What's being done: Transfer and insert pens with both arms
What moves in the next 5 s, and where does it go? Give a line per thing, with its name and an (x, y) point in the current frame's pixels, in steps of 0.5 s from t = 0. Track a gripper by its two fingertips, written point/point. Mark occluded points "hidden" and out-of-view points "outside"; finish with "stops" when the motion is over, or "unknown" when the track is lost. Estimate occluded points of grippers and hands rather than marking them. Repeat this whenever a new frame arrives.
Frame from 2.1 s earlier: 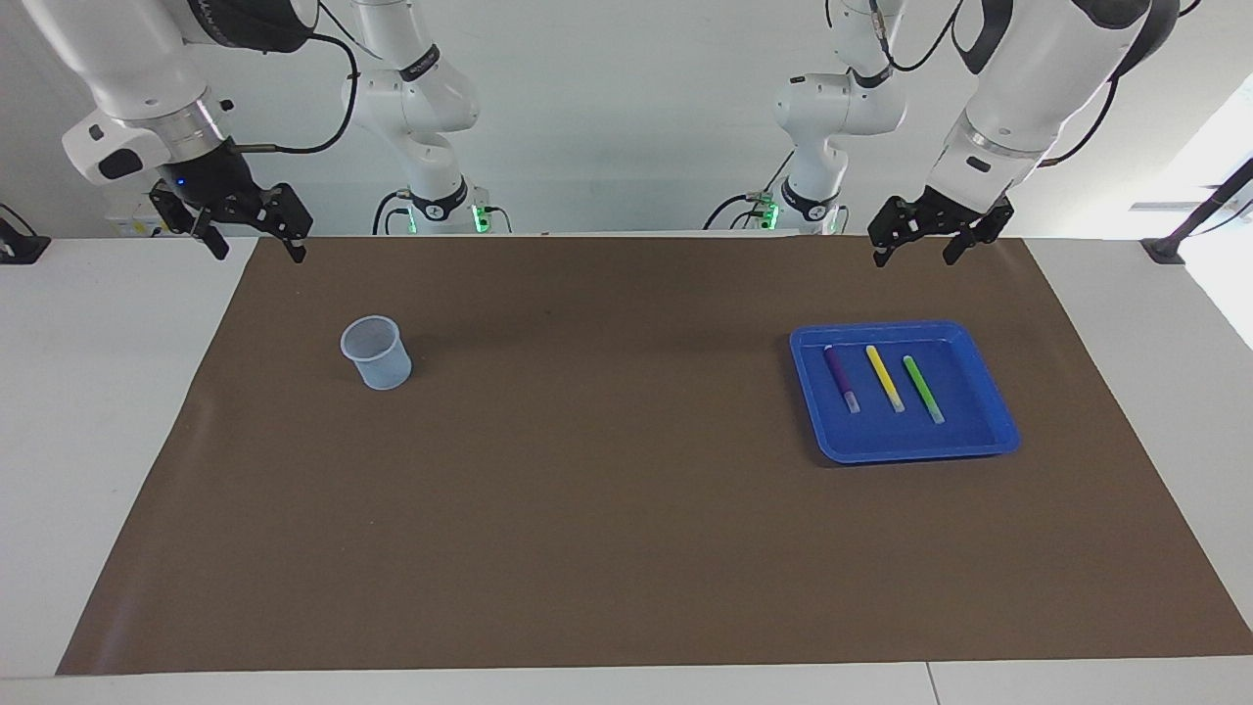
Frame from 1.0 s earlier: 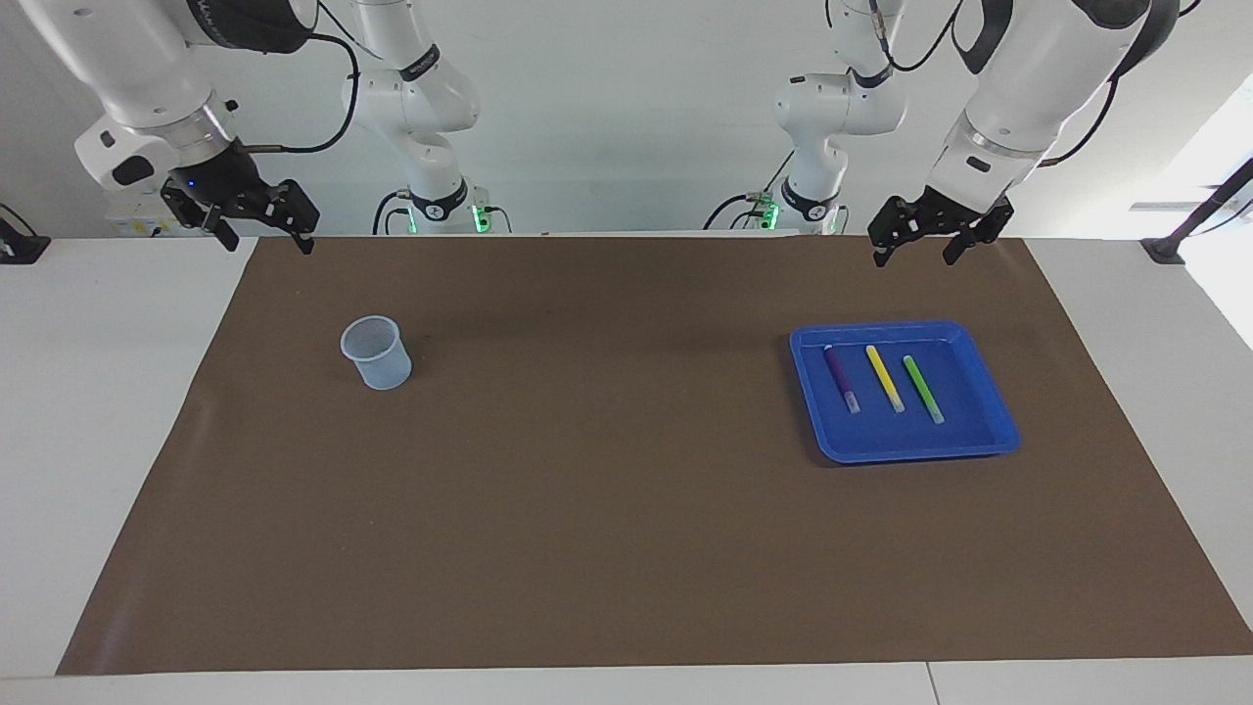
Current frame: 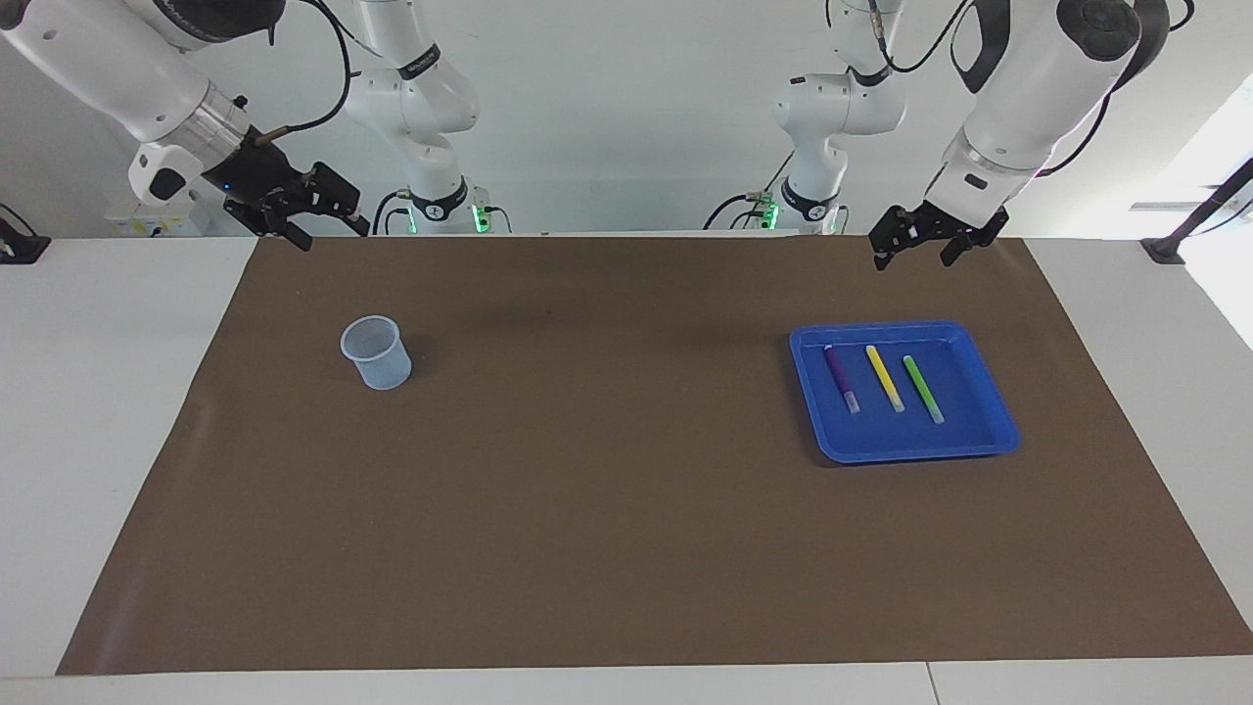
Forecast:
robot's left gripper: (883, 265)/(944, 260) (909, 284)/(964, 279) (922, 335)/(973, 334) (915, 359)/(967, 361) (916, 361)/(968, 364) (912, 377)/(959, 380) (907, 389)/(948, 393) (909, 390)/(946, 395) (916, 393)/(937, 396) (922, 394)/(932, 395) (929, 393)/(938, 393)
robot's right gripper: (312, 245)/(365, 231) (360, 239)/(400, 224) (361, 238)/(401, 224) (362, 239)/(403, 224) (364, 238)/(404, 223) (371, 240)/(410, 224) stops

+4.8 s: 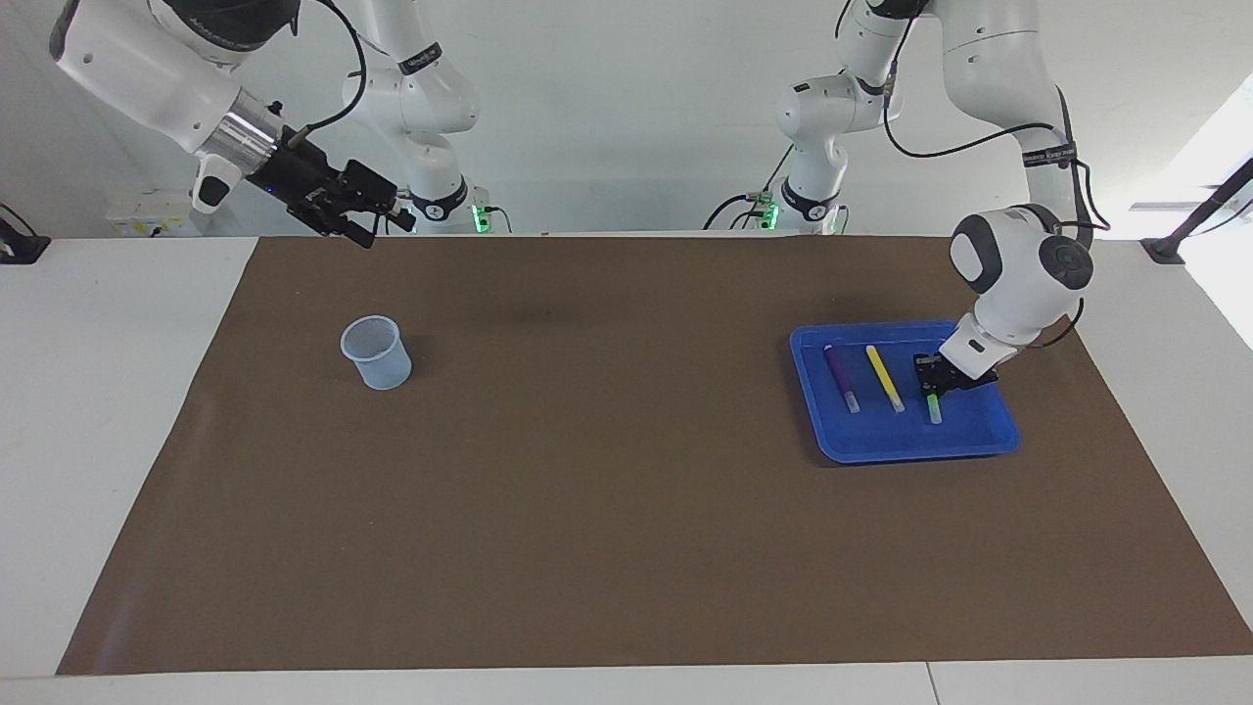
green pen: (930, 388) (932, 374) (863, 345) (762, 304) (675, 284) (645, 282) (626, 282) stops
robot's left gripper: (926, 394)/(935, 395) (931, 381)/(940, 381) (862, 354)/(869, 350) (747, 306)/(751, 299) (679, 294)/(680, 285) (647, 292)/(646, 283) (629, 291)/(628, 282) stops
robot's right gripper: (374, 243)/(412, 227) (374, 243)/(412, 227) (384, 243)/(419, 225) (408, 241)/(441, 225) (475, 245)/(506, 231) (542, 258)/(581, 241) (579, 284)/(619, 270) (584, 288)/(619, 275) (592, 282)/(623, 270) stops

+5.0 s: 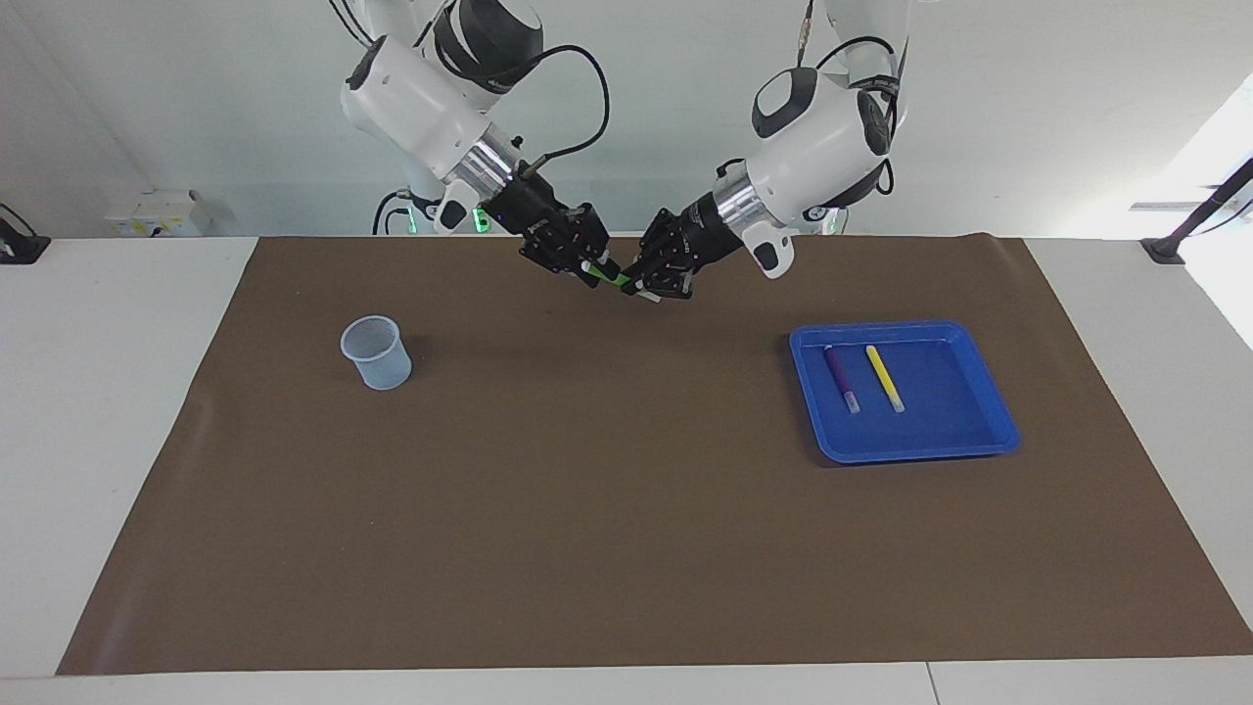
green pen: (621, 282) (621, 280) (621, 280) (533, 263) (388, 266) (361, 300) (359, 325) (376, 362) stops
robot's left gripper: (625, 292)/(623, 282) (626, 292)/(624, 282) (626, 293)/(624, 281) (651, 309)/(643, 259) (721, 330)/(728, 286) (804, 347)/(835, 321) (870, 363)/(919, 361) (870, 379)/(921, 384) (868, 387)/(912, 391) (884, 391)/(896, 392) (885, 391)/(895, 392)
robot's right gripper: (598, 283)/(617, 275) (604, 282)/(614, 278) (604, 282)/(612, 279) (545, 269)/(555, 266) (371, 272)/(382, 268) (355, 315)/(366, 312) (353, 332)/(364, 329) (339, 335)/(380, 324) (340, 332)/(397, 315) (399, 318)/(449, 298) (463, 299)/(503, 285)

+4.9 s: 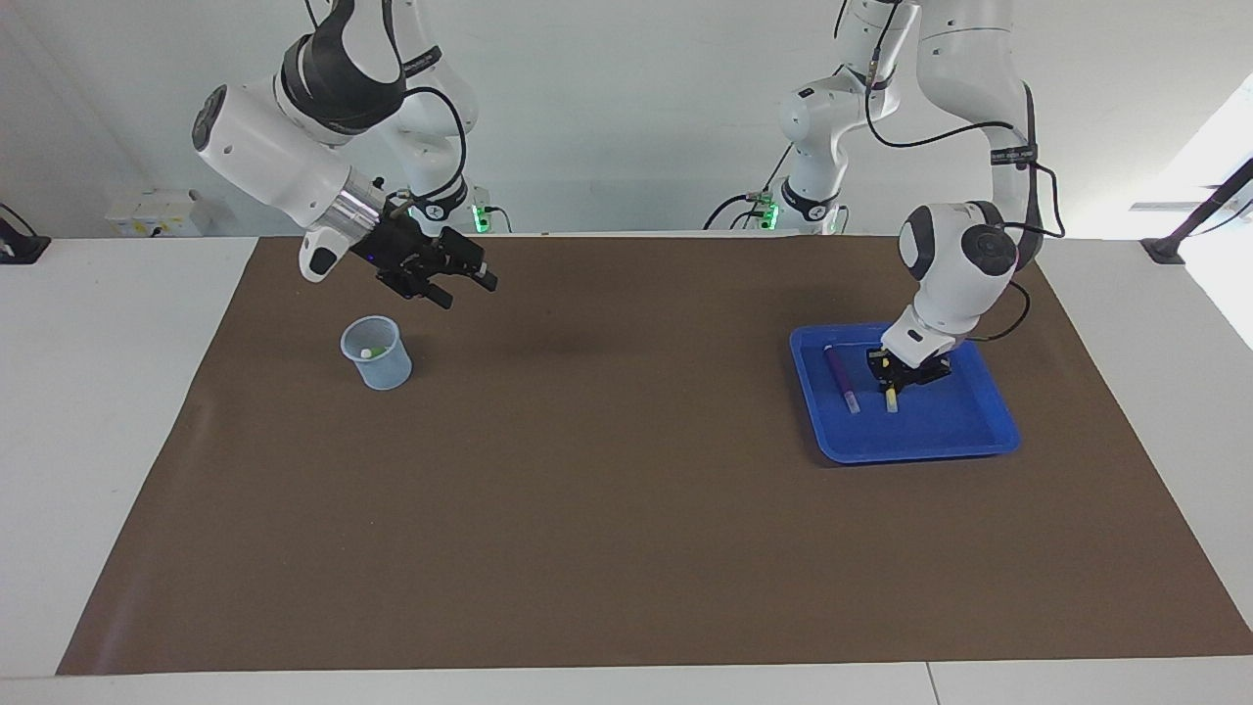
yellow pen: (889, 378) (899, 367) (881, 339) (788, 305) (702, 297) (659, 296) (645, 294) stops
robot's left gripper: (885, 391)/(895, 392) (895, 382)/(904, 383) (881, 355)/(891, 354) (791, 322)/(796, 316) (708, 309)/(709, 301) (663, 309)/(662, 300) (653, 311)/(652, 302) stops
robot's right gripper: (451, 304)/(493, 287) (494, 287)/(530, 280) (533, 284)/(569, 278) (544, 286)/(579, 282) (571, 285)/(608, 276) (597, 276)/(637, 264) (610, 275)/(644, 263) (616, 281)/(639, 272) (618, 283)/(636, 276) (616, 286)/(634, 279) (617, 289)/(625, 286)

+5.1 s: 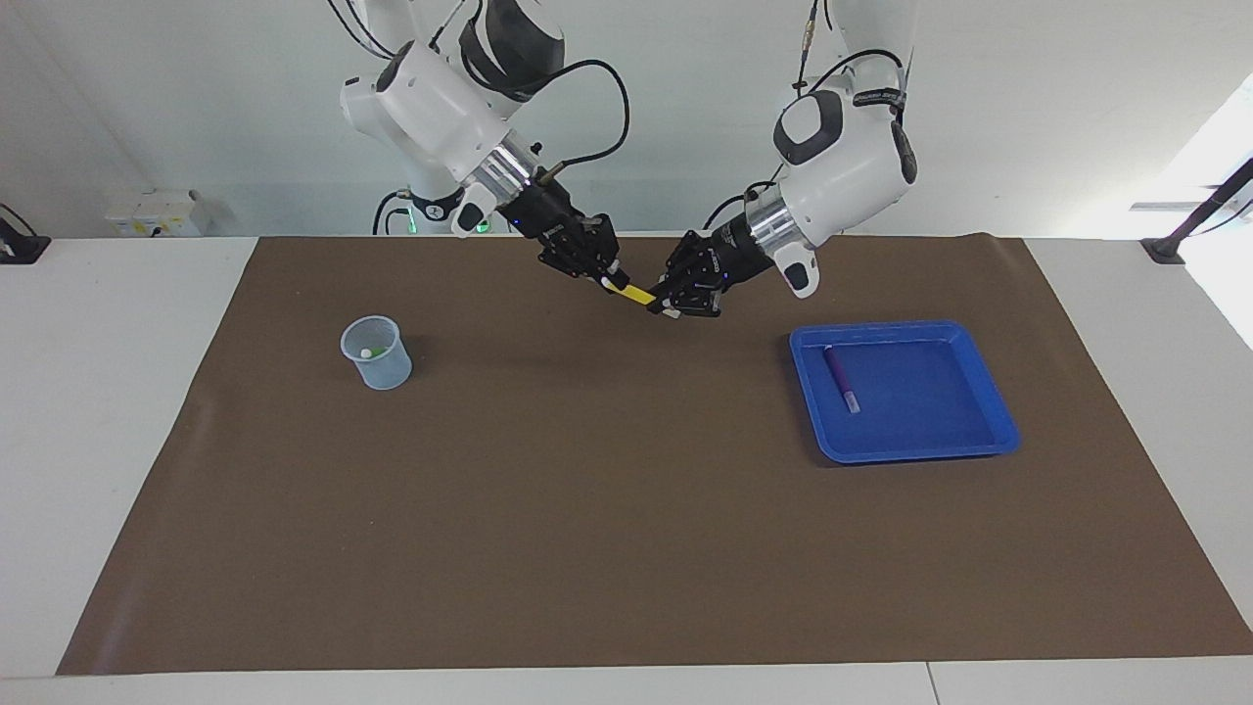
yellow pen: (640, 296) (627, 295) (465, 288) (366, 296) (370, 328) (378, 347) stops
purple pen: (842, 378) (842, 378) (842, 378) (842, 378) (842, 378) (842, 378) (842, 378) (844, 378) (846, 376) (835, 355) (779, 329)
robot's left gripper: (651, 311)/(649, 302) (661, 321)/(656, 289) (745, 339)/(749, 296) (801, 344)/(834, 318) (826, 366)/(874, 360) (820, 379)/(868, 378) (819, 385)/(861, 384) (837, 388)/(848, 388) (839, 388)/(848, 388) (849, 364)/(857, 363) (764, 335)/(769, 329)
robot's right gripper: (617, 289)/(625, 286) (610, 292)/(618, 289) (467, 285)/(478, 280) (356, 297)/(368, 292) (360, 323)/(372, 319) (340, 329)/(374, 317) (355, 327)/(413, 305) (455, 305)/(504, 288) (503, 294)/(546, 279) (569, 273)/(606, 265) (582, 270)/(619, 262)

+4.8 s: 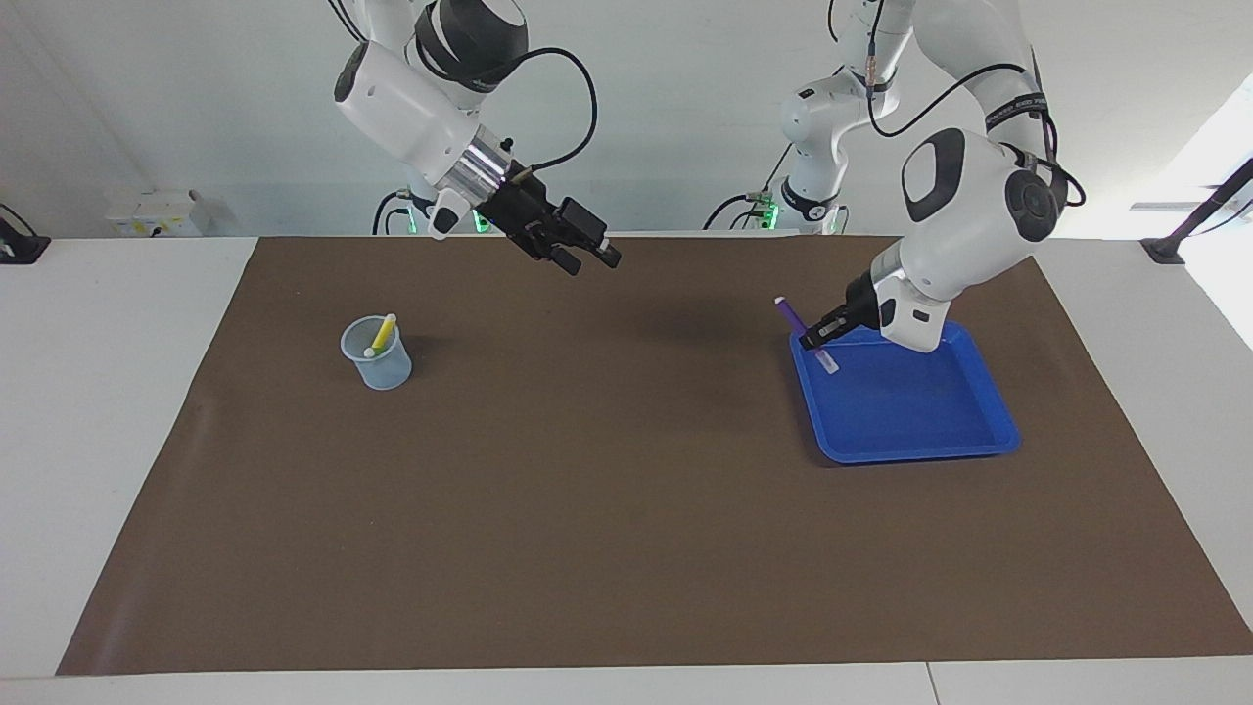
purple pen: (807, 335) (730, 318) (674, 304) (663, 298) (660, 300) (660, 300) (660, 300) (660, 300) (660, 300) (661, 298) (594, 296)
robot's left gripper: (806, 346)/(813, 342) (711, 326)/(713, 318) (679, 317)/(679, 308) (665, 311)/(664, 301) (664, 311)/(663, 302) (666, 313)/(665, 303) (666, 313)/(665, 304) (666, 313)/(665, 304) (666, 313)/(665, 304) (667, 315)/(666, 304) (677, 325)/(673, 275)
robot's right gripper: (580, 270)/(617, 263) (602, 269)/(641, 257) (606, 271)/(642, 261) (628, 270)/(654, 261) (625, 277)/(645, 270) (623, 286)/(642, 280) (626, 286)/(643, 280) (627, 288)/(641, 283) (632, 292)/(642, 288) (633, 292)/(641, 290) (594, 296)/(604, 293)

